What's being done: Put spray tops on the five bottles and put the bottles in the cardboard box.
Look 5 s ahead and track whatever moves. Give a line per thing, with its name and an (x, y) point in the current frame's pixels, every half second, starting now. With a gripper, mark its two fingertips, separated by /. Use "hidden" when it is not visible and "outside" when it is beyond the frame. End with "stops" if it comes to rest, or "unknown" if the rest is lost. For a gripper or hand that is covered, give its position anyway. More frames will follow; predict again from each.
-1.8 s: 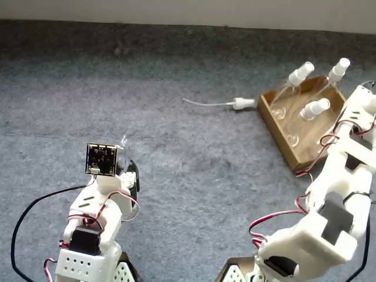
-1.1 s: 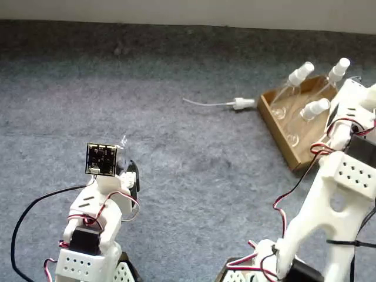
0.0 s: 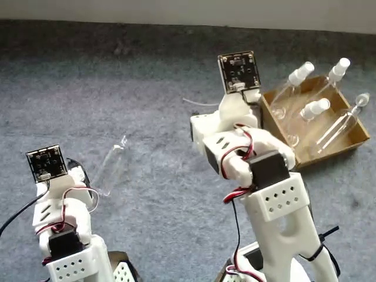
clear plastic bottle: (111, 167) (111, 167) (111, 167) (111, 167) (111, 167) (111, 167) (111, 167) (111, 165) (115, 171) (124, 180) (131, 182)
left gripper: (54, 162)/(67, 158) (51, 163)/(63, 160) (51, 163)/(63, 160) (28, 195)/(39, 189) (12, 230)/(19, 222) (13, 234)/(21, 226) stops
right gripper: (210, 115)/(240, 108) (179, 122)/(208, 113) (139, 130)/(166, 122) (129, 135)/(154, 127) (116, 153)/(142, 146) (109, 160)/(135, 154) (108, 162)/(135, 159) (108, 152)/(135, 159) (112, 158)/(137, 166) (119, 170)/(141, 178) (124, 173)/(145, 179)

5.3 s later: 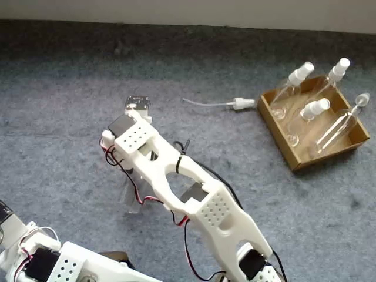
clear plastic bottle: (136, 181) (166, 152) (219, 122) (240, 131) (250, 153) (240, 178) (231, 185) (229, 184) (229, 185) (228, 187) (239, 179)
right gripper: (128, 172)/(150, 175) (152, 148)/(176, 143) (203, 122)/(229, 110) (221, 114)/(254, 104) (227, 133)/(262, 123) (221, 166)/(251, 156) (217, 180)/(241, 171) (216, 182)/(239, 173) (216, 182)/(240, 174) (214, 184)/(239, 176) (225, 172)/(251, 167)

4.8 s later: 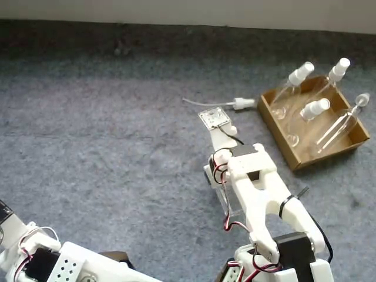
clear plastic bottle: (226, 189) (258, 164) (275, 148) (276, 162) (284, 162) (292, 163) (299, 163) stops
left gripper: (13, 234)/(21, 226) (19, 230)/(26, 223) (45, 206)/(53, 204) (51, 173)/(59, 175) (96, 147)/(103, 151) (142, 121)/(146, 126) (185, 102)/(187, 109) (218, 109)/(219, 120) (233, 100)/(235, 117) (239, 88)/(242, 109) (242, 91)/(243, 107)
right gripper: (212, 184)/(237, 177) (243, 154)/(272, 152) (256, 139)/(290, 138) (257, 151)/(293, 151) (268, 150)/(301, 153) (278, 149)/(310, 155) (287, 149)/(317, 157) stops

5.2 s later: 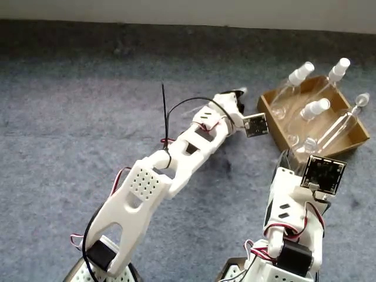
clear plastic bottle: (299, 164) (299, 164) (298, 164) (296, 165) (296, 165) (296, 165) (296, 165) (296, 165) (296, 165) (287, 164) (272, 161)
white spray top with tube: (222, 102) (218, 102) hidden hidden hidden hidden hidden hidden hidden hidden (101, 110)
left gripper: (243, 92)/(243, 106) (224, 101)/(226, 113) (211, 98)/(215, 111) (205, 90)/(212, 105) (214, 85)/(230, 101) (220, 74)/(237, 92) (222, 79)/(234, 92) (217, 87)/(224, 93) (207, 96)/(213, 101) (170, 98)/(177, 102) (115, 94)/(125, 98)
right gripper: (287, 150)/(317, 158) (287, 150)/(317, 158) (286, 152)/(315, 159) (283, 154)/(313, 160) (283, 154)/(313, 160) (283, 154)/(313, 160) (283, 154)/(313, 160) (283, 154)/(313, 160) (283, 154)/(313, 160) (273, 153)/(303, 157) (257, 151)/(287, 151)

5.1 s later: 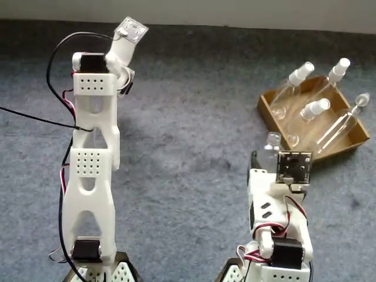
clear plastic bottle: (269, 160) (223, 159) (209, 149) (209, 150) stops
white spray top with tube: (101, 110) (94, 118) (86, 122) (85, 123) (85, 123) (85, 123) (85, 123) hidden (83, 122) (80, 115) (89, 97)
left gripper: (104, 93)/(114, 97) (95, 108)/(106, 112) (86, 115)/(98, 121) (85, 117)/(100, 124) (82, 115)/(101, 125) (75, 108)/(102, 116) (74, 109)/(104, 117) (79, 111)/(105, 122) (82, 111)/(99, 119) (82, 98)/(94, 102) (90, 71)/(103, 74)
right gripper: (254, 151)/(284, 150) (206, 152)/(233, 141) (191, 144)/(217, 131) (191, 144)/(216, 131) (191, 145)/(216, 133) stops

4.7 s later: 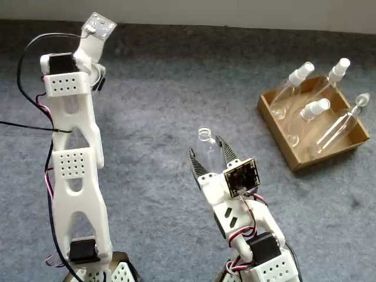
clear plastic bottle: (208, 153) (209, 152) (209, 147) (209, 142) (210, 136) (210, 135) (209, 137) (209, 138) (209, 139) stops
white spray top with tube: (78, 110) (96, 88) (134, 56) (155, 37) (128, 37) (101, 51) (128, 52) (155, 53) (177, 56) (190, 60) (202, 76)
left gripper: (81, 88)/(93, 92) (97, 60)/(109, 62) (137, 30)/(152, 33) (150, 11)/(171, 15) (109, 8)/(140, 12) (75, 30)/(116, 39) (109, 32)/(143, 41) (143, 34)/(170, 43) (166, 38)/(191, 47) (175, 45)/(201, 54) (188, 65)/(213, 76)
right gripper: (191, 149)/(216, 136) (191, 147)/(216, 134) (190, 141)/(217, 128) (191, 135)/(218, 121) (192, 129)/(221, 114) (192, 128)/(221, 114) (192, 129)/(220, 115) (191, 130)/(220, 117) (191, 132)/(219, 118) stops

